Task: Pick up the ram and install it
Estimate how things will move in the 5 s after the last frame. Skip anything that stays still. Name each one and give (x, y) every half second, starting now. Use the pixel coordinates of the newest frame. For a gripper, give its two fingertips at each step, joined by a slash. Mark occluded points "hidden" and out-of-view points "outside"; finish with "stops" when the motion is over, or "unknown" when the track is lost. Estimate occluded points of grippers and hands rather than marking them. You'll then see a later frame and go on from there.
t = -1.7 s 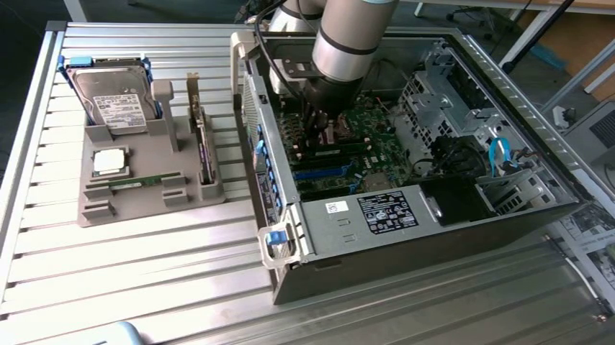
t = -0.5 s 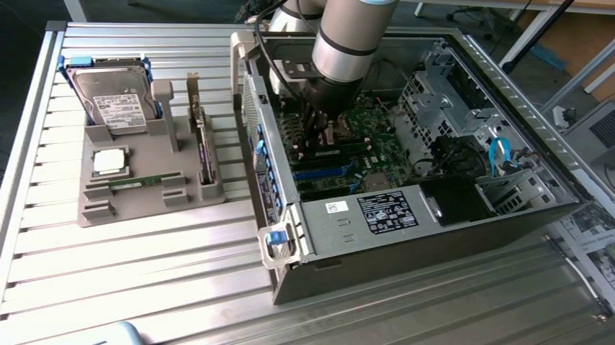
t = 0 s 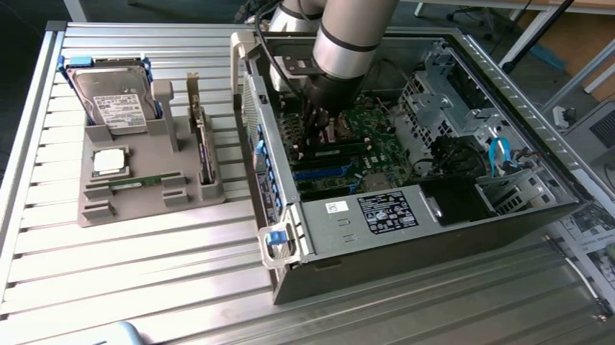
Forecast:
black robot gripper: (305, 145)/(307, 148) (305, 141)/(307, 143) (305, 136)/(307, 139) (306, 131)/(307, 134) (307, 125)/(308, 127) (308, 119)/(310, 122) (309, 113)/(311, 115) (310, 106)/(312, 109) (312, 101)/(314, 104) (312, 101)/(314, 104) (319, 100)/(321, 103)

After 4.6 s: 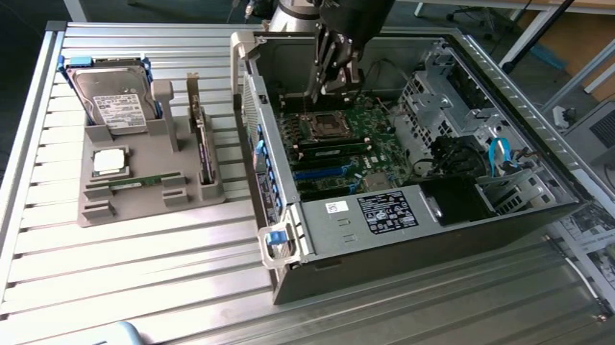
black robot gripper: (312, 101)/(314, 103) (320, 100)/(322, 103) (329, 100)/(331, 103) (337, 100)/(339, 103) (343, 100)/(345, 102) (347, 99)/(349, 102) (351, 99)/(353, 102) (356, 99)/(358, 102) stops

